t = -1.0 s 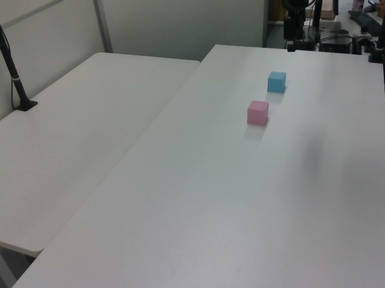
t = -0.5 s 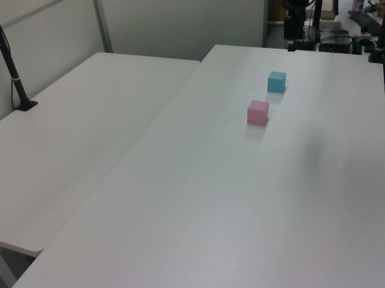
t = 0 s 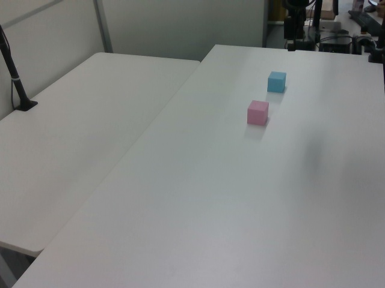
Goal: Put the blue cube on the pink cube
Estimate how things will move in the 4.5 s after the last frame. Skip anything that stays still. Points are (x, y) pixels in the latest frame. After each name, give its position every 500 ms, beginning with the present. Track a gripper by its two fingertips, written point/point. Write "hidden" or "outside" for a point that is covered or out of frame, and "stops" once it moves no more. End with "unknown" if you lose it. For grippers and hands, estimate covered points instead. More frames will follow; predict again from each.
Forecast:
blue cube: (277, 82) (277, 82) (277, 82) (277, 82) (277, 82) (276, 81) (270, 77) (259, 74) (253, 95) (259, 97)
gripper: (300, 39)/(292, 51) (296, 34)/(287, 45) (295, 39)/(289, 50) (288, 56)/(282, 67) (282, 67)/(274, 79) (281, 76)/(275, 87) (277, 70)/(272, 78) (263, 70)/(259, 76) (256, 92)/(253, 99) (261, 94)/(258, 102)

